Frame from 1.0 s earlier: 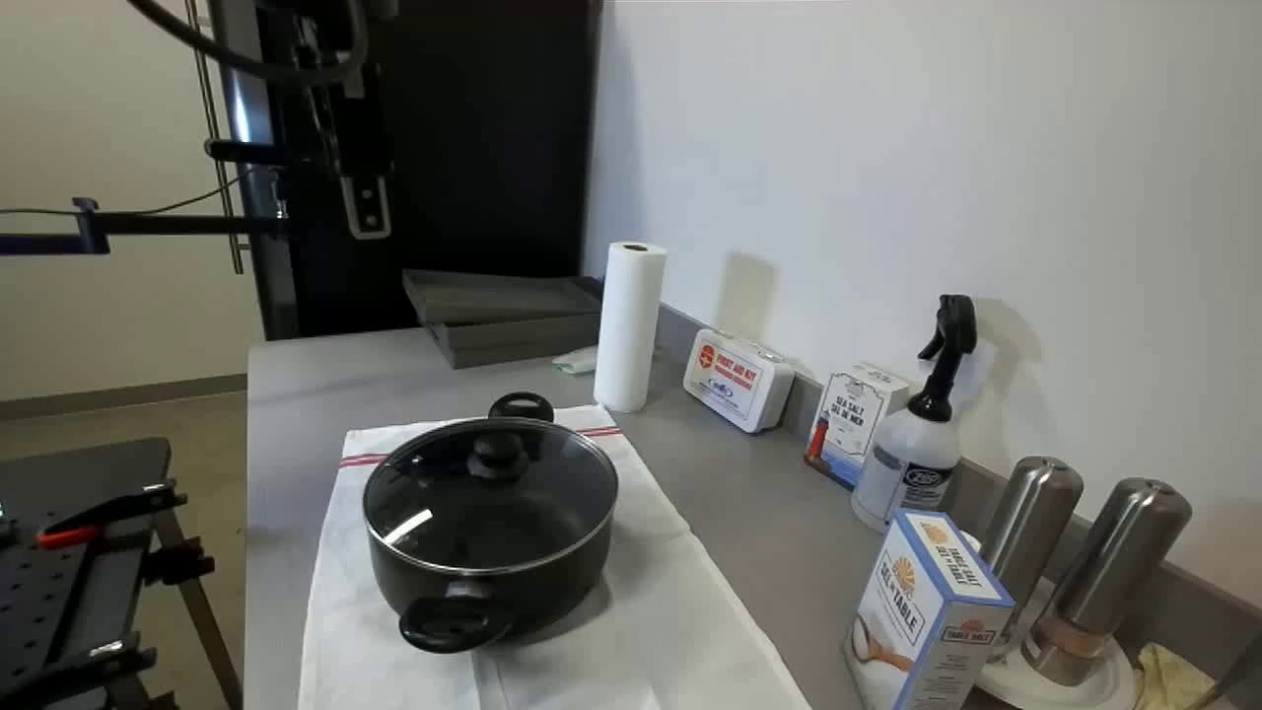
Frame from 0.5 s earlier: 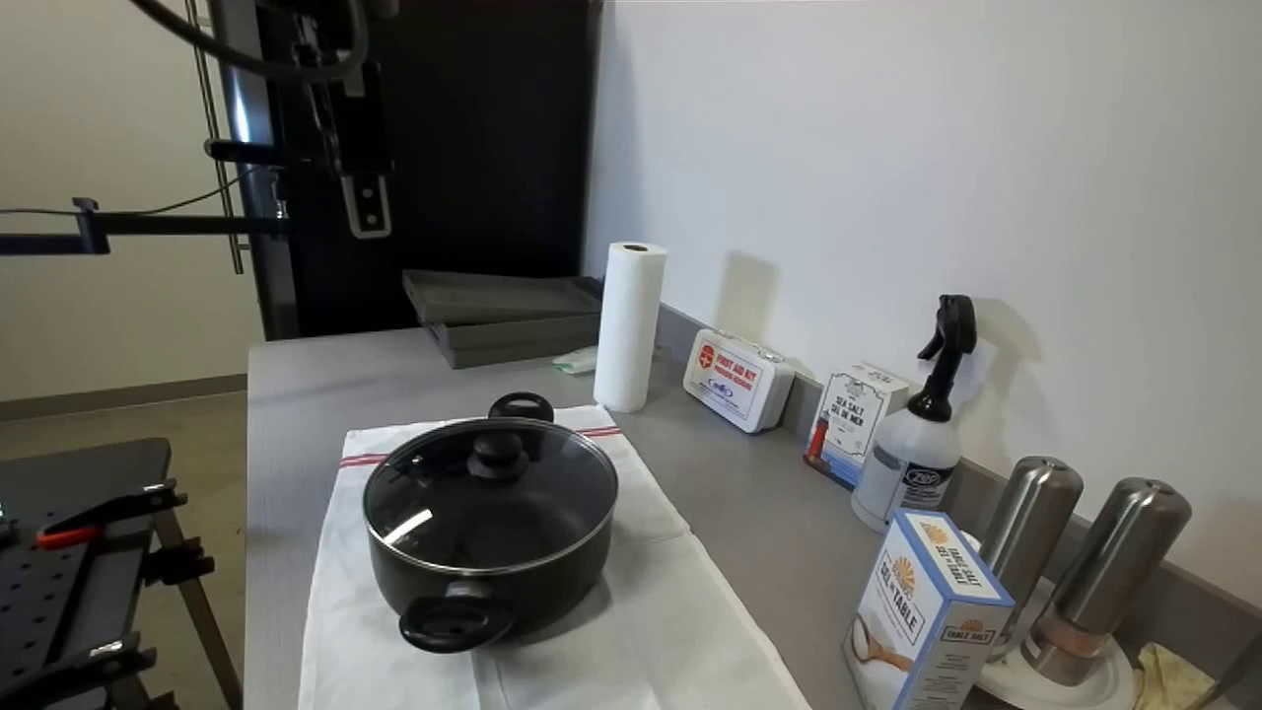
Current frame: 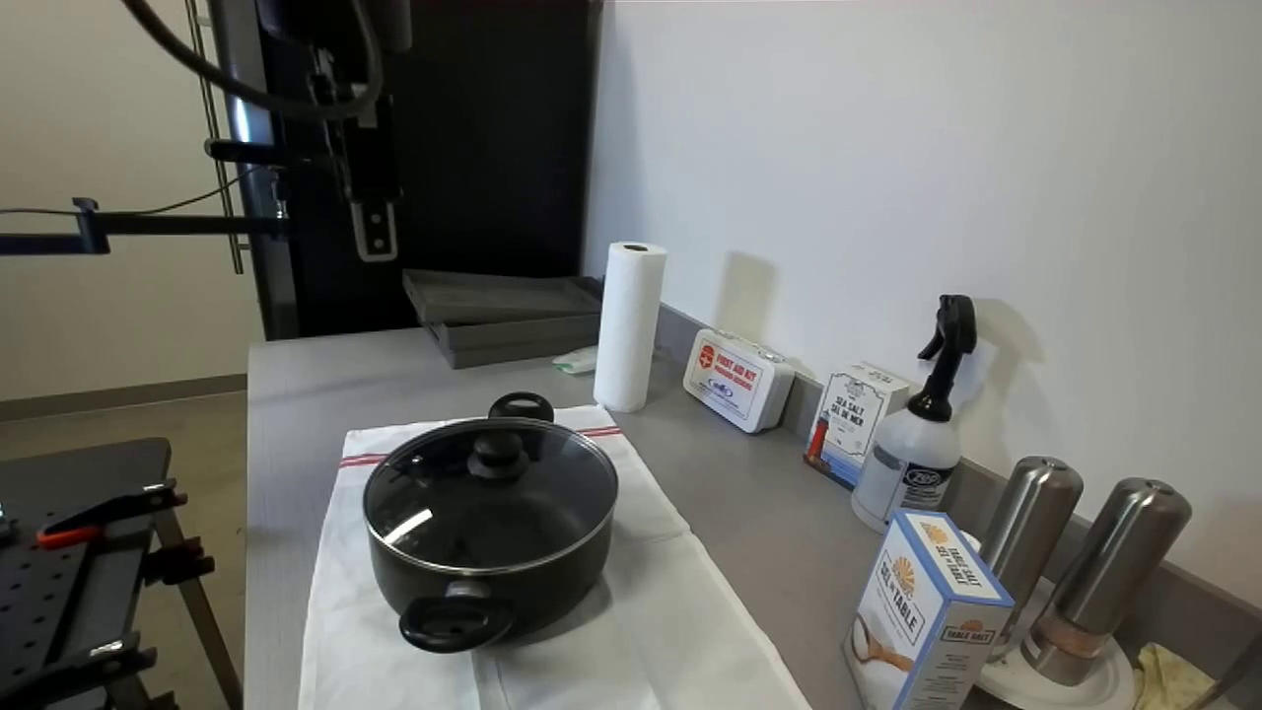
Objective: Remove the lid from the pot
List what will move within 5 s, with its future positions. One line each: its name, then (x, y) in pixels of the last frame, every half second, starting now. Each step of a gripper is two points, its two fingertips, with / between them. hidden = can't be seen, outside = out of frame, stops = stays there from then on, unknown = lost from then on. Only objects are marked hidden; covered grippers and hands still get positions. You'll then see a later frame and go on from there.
glass pot lid with black knob: (491, 491) (491, 491) (491, 491) (491, 491) (491, 491) (492, 492) (492, 492) (493, 493) (491, 493) (500, 478) (493, 460)
gripper: (378, 263)/(360, 214) (432, 344)/(414, 299) (464, 403)/(446, 364) (479, 435)/(459, 395) (495, 452)/(478, 408) (503, 467)/(487, 421) (503, 481)/(489, 438) (503, 475)/(494, 449) (503, 475)/(493, 450) (512, 458)/(500, 436) (510, 432)/(498, 411)

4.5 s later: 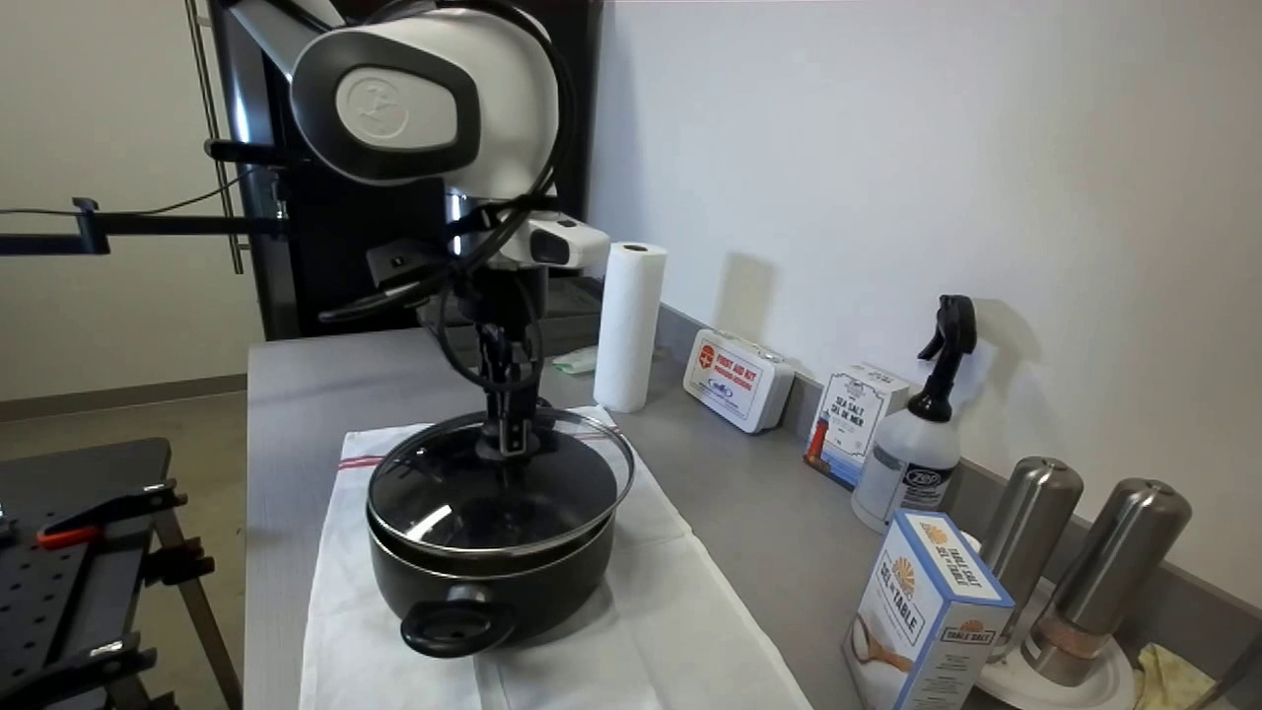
glass pot lid with black knob: (501, 477) (492, 458) (483, 437) (468, 402) (450, 373) (441, 369) (436, 367) (436, 368) (436, 379) (436, 391) (446, 411)
gripper: (513, 456)/(500, 434) (510, 431)/(497, 411) (495, 416)/(480, 399) (483, 381)/(464, 369) (467, 352)/(444, 344) (456, 349)/(431, 342) (457, 348)/(431, 343) (456, 348)/(428, 343) (451, 361)/(422, 356) (452, 375)/(424, 369) (467, 395)/(439, 388)

